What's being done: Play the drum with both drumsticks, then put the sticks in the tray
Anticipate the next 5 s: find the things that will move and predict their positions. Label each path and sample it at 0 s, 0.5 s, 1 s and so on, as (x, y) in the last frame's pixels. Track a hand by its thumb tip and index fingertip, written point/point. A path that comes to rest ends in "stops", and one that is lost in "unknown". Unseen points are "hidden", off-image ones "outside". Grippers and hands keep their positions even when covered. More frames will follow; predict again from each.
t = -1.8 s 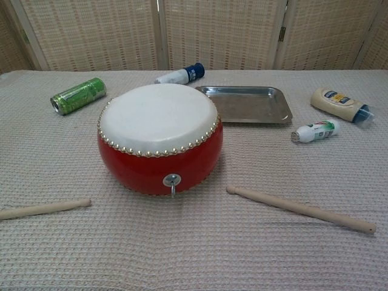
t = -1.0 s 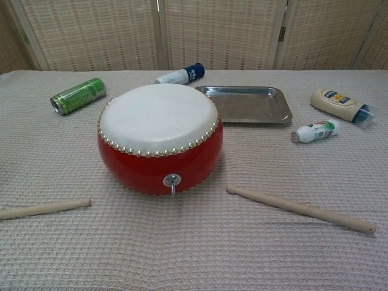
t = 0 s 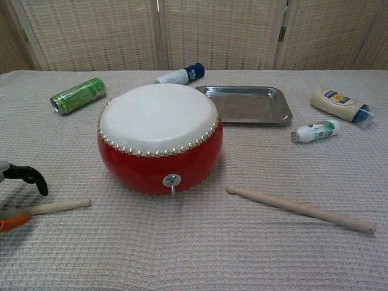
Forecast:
wooden drumstick: (23, 212) (23, 212) (22, 214) (17, 181) (6, 156) (0, 153) (0, 158) (0, 163) (0, 167) (0, 170) (0, 172)
left robot hand: (29, 216)/(45, 193) (39, 218)/(50, 199) (41, 220)/(47, 206) (26, 183)/(38, 171) (8, 139)/(23, 140) (0, 119)/(9, 119) (1, 120)/(5, 121) (1, 124)/(4, 133) (1, 135)/(1, 145) (8, 153)/(0, 153) (15, 171)/(2, 162)

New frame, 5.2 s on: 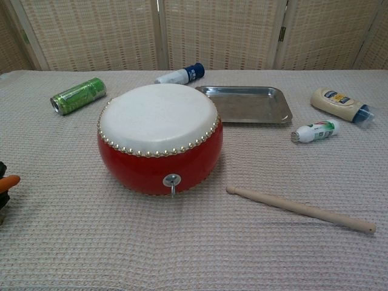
wooden drumstick: (301, 209) (301, 209) (301, 209) (301, 209) (287, 205) (287, 205) (287, 205) (284, 201) (285, 165) (303, 114) (326, 109)
left robot hand: (18, 178)/(3, 167) (11, 175)/(2, 167) (0, 164)/(0, 156) outside outside outside outside outside outside outside outside
right robot hand: outside outside outside (315, 198)/(299, 173) (270, 198)/(258, 187) (263, 199)/(250, 185) (256, 203)/(245, 187) (259, 207)/(251, 195) (271, 169)/(263, 156) (305, 106)/(296, 98) (331, 94)/(321, 90)

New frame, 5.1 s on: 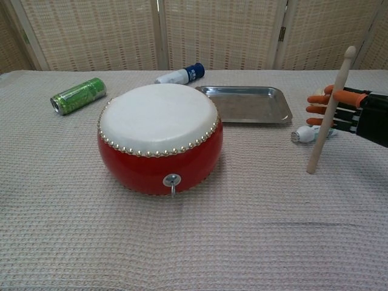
wooden drumstick: hidden hidden hidden hidden hidden hidden hidden hidden (29, 69) (68, 70) (87, 85)
wooden drumstick: (331, 110) (333, 110) (349, 120) (352, 120) (345, 116) (322, 115) (315, 117) (295, 100) (235, 70) (214, 69) (210, 57)
left robot hand: outside outside outside outside outside outside outside (6, 113)/(5, 103) (38, 80)/(33, 71) (73, 79)/(66, 73) (88, 90)/(82, 85)
right robot hand: (335, 95)/(326, 90) (335, 97)/(316, 101) (335, 107)/(329, 118) (319, 126)/(328, 138) (304, 137)/(323, 153) (293, 132)/(327, 135) (292, 130)/(320, 131) (280, 114)/(288, 109) (235, 81)/(239, 76) (217, 79)/(219, 73) (211, 68)/(214, 63)

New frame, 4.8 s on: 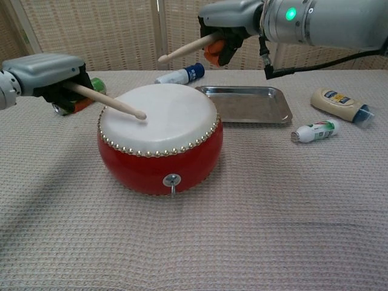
wooden drumstick: (92, 94) (80, 70) (92, 96) (87, 78) (81, 72) (96, 100) (82, 68) (99, 102) (99, 96) (88, 71) (100, 93)
wooden drumstick: (205, 41) (218, 79) (205, 54) (212, 80) (217, 81) (203, 42) (217, 81) (206, 43) (205, 53) (220, 77) (215, 50)
left robot hand: (93, 99)/(87, 93) (79, 78)/(74, 73) (88, 102)/(83, 95) (83, 84)/(78, 77) (78, 78)/(73, 73) (91, 106)/(85, 99) (79, 75)/(73, 69) (95, 111)/(89, 104) (93, 101)/(88, 95) (83, 76)/(77, 71) (94, 98)/(88, 92)
right robot hand: (206, 55)/(210, 49) (218, 89)/(221, 84) (205, 67)/(208, 62) (212, 90)/(215, 84) (216, 93)/(219, 88) (203, 55)/(207, 50) (216, 92)/(219, 87) (206, 54)/(210, 50) (205, 64)/(208, 59) (219, 89)/(222, 85) (210, 63)/(215, 59)

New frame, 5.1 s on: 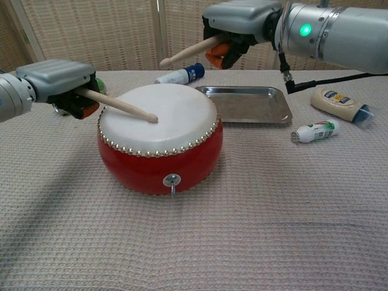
wooden drumstick: (104, 99) (71, 50) (50, 62) (30, 59) (18, 56) (12, 53) (21, 49) (56, 55) (89, 66) (112, 72) (122, 72)
wooden drumstick: (212, 42) (219, 83) (245, 44) (257, 69) (253, 91) (258, 111) stops
left robot hand: (97, 105)/(92, 98) (67, 57)/(61, 52) (47, 69)/(42, 62) (29, 66)/(23, 59) (18, 64)/(12, 56) (14, 61)/(8, 53) (24, 59)/(18, 50) (56, 63)/(50, 55) (82, 71)/(78, 63) (99, 74)/(96, 66) (109, 73)/(106, 65)
right robot hand: (207, 55)/(212, 51) (218, 95)/(221, 90) (245, 56)/(249, 52) (261, 79)/(263, 75) (253, 99)/(252, 89) (247, 111)/(239, 91) (243, 93)/(232, 70) (237, 79)/(218, 54) (213, 98)/(191, 71) (182, 101)/(161, 73) (154, 100)/(141, 77)

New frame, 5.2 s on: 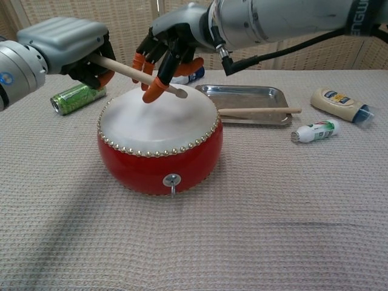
wooden drumstick: (125, 70) (132, 71) (136, 72) (135, 68) (137, 62) (137, 58) (136, 56) (145, 50) (166, 36) (218, 8) (252, 12)
left robot hand: (112, 73)/(110, 64) (118, 73)/(115, 65) (118, 74)/(116, 65) (119, 73)/(116, 65) (120, 72)/(118, 61) (119, 76)/(121, 55) (111, 81)/(122, 41) (100, 79)/(115, 26) (88, 79)/(108, 20) (74, 78)/(90, 20) (62, 79)/(76, 23)
right robot hand: (145, 100)/(136, 81) (136, 103)/(135, 86) (132, 101)/(140, 81) (131, 85)/(137, 73) (135, 79)/(141, 65) (138, 72)/(144, 57) (143, 69)/(148, 53) (155, 67)/(160, 52) (176, 58)/(181, 46) (215, 53)/(220, 38) (252, 53)/(256, 39)

